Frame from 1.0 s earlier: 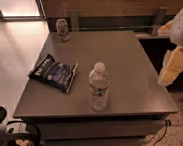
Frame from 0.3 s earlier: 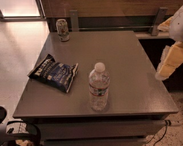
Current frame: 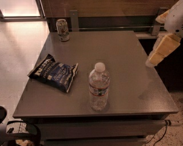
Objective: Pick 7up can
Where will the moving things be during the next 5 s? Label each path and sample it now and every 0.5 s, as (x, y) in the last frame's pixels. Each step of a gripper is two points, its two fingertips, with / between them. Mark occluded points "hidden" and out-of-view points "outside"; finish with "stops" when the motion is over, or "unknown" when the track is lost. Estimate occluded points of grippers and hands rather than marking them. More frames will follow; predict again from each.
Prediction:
robot gripper: (149, 64)/(157, 19) (136, 51)/(152, 13) (120, 42)/(140, 9) (108, 39)/(128, 8) (105, 35)/(124, 7) (97, 34)/(118, 9) (88, 32)/(111, 11) (78, 28)/(101, 8) (73, 27)/(97, 8) (68, 28)/(91, 10) (65, 30)/(87, 13)

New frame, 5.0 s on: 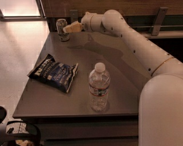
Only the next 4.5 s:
7up soda can: (63, 30) (63, 30) (63, 30) (63, 30) (62, 30) (62, 30) (61, 30) (61, 30) (63, 28) (67, 24)
robot gripper: (65, 30)/(87, 13) (61, 32)/(82, 15) (59, 32)/(79, 17) (58, 31)/(73, 19) (57, 30)/(66, 22) (56, 30)/(62, 24) (55, 29)/(60, 24) (55, 30)/(60, 24) (57, 28)/(62, 22) (61, 23)/(66, 18)

